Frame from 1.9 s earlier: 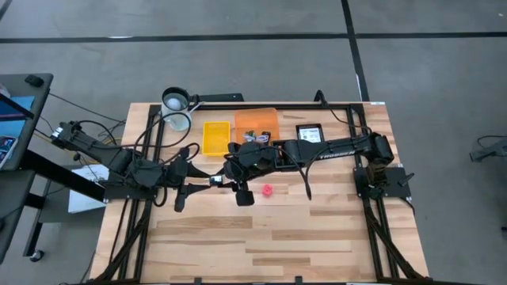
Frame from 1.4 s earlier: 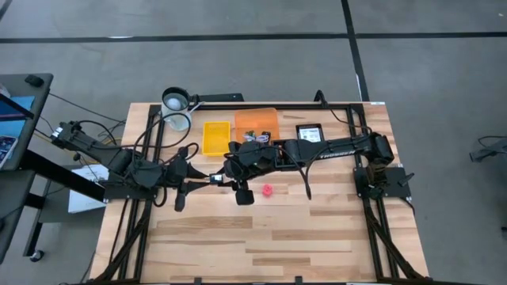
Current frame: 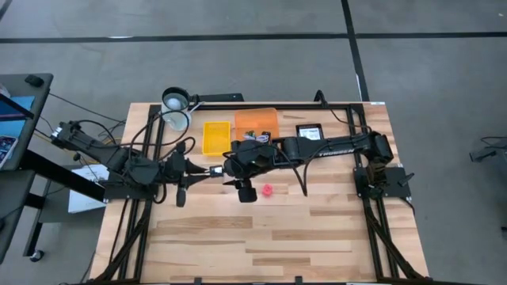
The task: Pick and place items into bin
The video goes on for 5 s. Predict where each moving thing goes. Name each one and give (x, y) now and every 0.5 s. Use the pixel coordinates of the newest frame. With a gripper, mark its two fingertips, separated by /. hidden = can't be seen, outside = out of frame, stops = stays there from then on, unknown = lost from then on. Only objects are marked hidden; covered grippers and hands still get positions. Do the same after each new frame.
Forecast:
small black charger: (216, 171) (212, 157) (208, 143) (209, 138) hidden hidden hidden (218, 134) stops
robot's left gripper: (210, 172)/(211, 175) (197, 149)/(198, 151) (200, 142)/(201, 144) (204, 141)/(206, 143) (207, 140)/(208, 142) (208, 142)/(208, 144) (208, 138)/(211, 144) (200, 141)/(204, 146) (201, 134)/(206, 140) (190, 130)/(194, 135) (189, 133)/(193, 139)
robot's right gripper: (224, 184)/(222, 174) (235, 177)/(234, 168) (237, 175)/(236, 167) (236, 177)/(236, 168) (237, 177)/(236, 169) (237, 177)/(236, 169) (237, 177)/(236, 169) (242, 179)/(241, 171) (275, 197)/(274, 189) (286, 197)/(286, 190) (309, 163)/(314, 158)

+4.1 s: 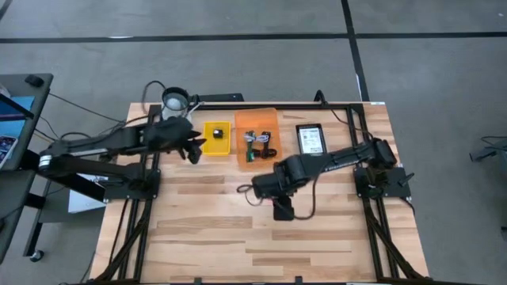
robot's left gripper: (201, 133)/(206, 139) (189, 131)/(193, 136) (189, 133)/(193, 139) (189, 133)/(193, 139) (190, 133)/(193, 138) (191, 132)/(194, 138) (221, 158)/(221, 166) (243, 175)/(242, 182) (256, 185)/(255, 191) (257, 185)/(256, 192) (257, 189)/(256, 194)
robot's right gripper: (278, 201)/(278, 193) (291, 188)/(292, 181) (313, 164)/(317, 158) (306, 177)/(310, 172) (294, 184)/(299, 179) (295, 193)/(299, 188) (303, 200)/(305, 195) (307, 203)/(309, 198) (307, 200)/(310, 195) (298, 200)/(300, 195) (291, 190)/(294, 186)

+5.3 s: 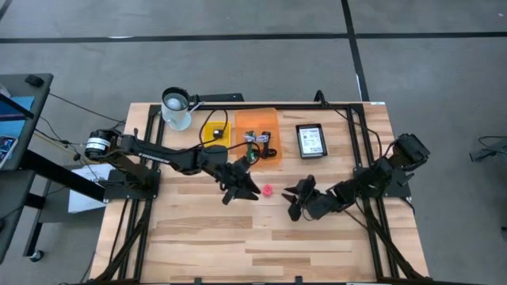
robot's right gripper: (282, 193)/(285, 189) (279, 197)/(285, 187) (279, 193)/(285, 182) (274, 202)/(280, 191) (270, 203)/(277, 191) (266, 200)/(272, 189) (265, 198)/(271, 187) (265, 197)/(271, 186) (265, 194)/(269, 187) (265, 194)/(269, 188) (263, 196)/(266, 190)

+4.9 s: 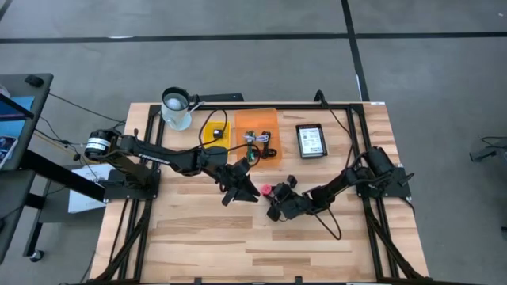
small pink charger: (266, 190) (260, 187) (263, 174) (269, 172) (269, 176) (267, 179) (267, 178) (266, 175) (265, 172) (264, 168) (263, 167)
robot's left gripper: (260, 195)/(258, 201) (260, 199)/(256, 204) (250, 204)/(243, 210) (244, 173)/(241, 182) (250, 162)/(249, 171) (254, 162)/(252, 175) (258, 166)/(256, 179) (260, 167)/(258, 180) (261, 165)/(260, 178) (261, 162)/(260, 176) (261, 160)/(260, 174)
robot's right gripper: (265, 194)/(268, 189) (258, 191)/(261, 185) (262, 176)/(265, 170) (269, 173)/(272, 166) (266, 183)/(267, 175) (267, 185)/(267, 177) (265, 185)/(266, 177) (264, 183)/(265, 175) (263, 179)/(264, 171) (261, 175)/(262, 167) (261, 174)/(261, 166)

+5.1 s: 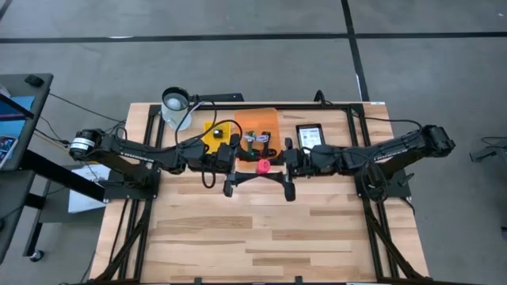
small pink charger: (263, 166) (263, 168) (263, 169) (256, 160) (249, 151) (240, 142) (222, 134) (207, 128) (206, 132) (212, 137) (212, 139)
robot's left gripper: (262, 160)/(260, 174) (273, 164)/(272, 178) (274, 164)/(272, 178) (274, 165)/(273, 175) (270, 162)/(269, 171) (244, 131)/(247, 140) (212, 119)/(217, 124) (212, 123)/(217, 126) (208, 127)/(214, 130) (214, 134)/(220, 138) (218, 131)/(224, 136)
robot's right gripper: (260, 173)/(261, 165) (261, 175)/(261, 167) (261, 175)/(261, 167) (261, 176)/(261, 168) (261, 176)/(262, 166) (265, 174)/(266, 164) (273, 176)/(274, 168) stops

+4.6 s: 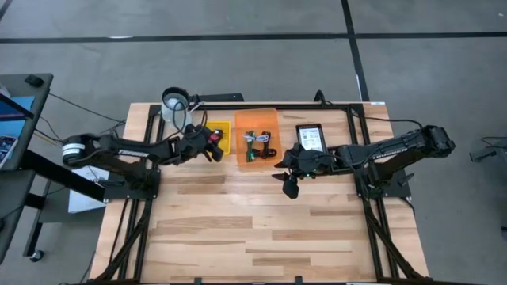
robot's left gripper: (216, 133)/(221, 137) (218, 130)/(223, 135) (218, 128)/(224, 133) (222, 131)/(223, 137) (194, 135)/(194, 143) (194, 146)/(195, 154) (198, 153)/(198, 161) (197, 152)/(200, 159) (199, 158)/(202, 166) stops
robot's right gripper: (272, 175)/(275, 167) (272, 175)/(275, 168) (272, 175)/(275, 167) (270, 175)/(272, 167) (321, 149)/(320, 140) (336, 167)/(332, 158) (326, 177)/(323, 168) (320, 177)/(318, 169) stops

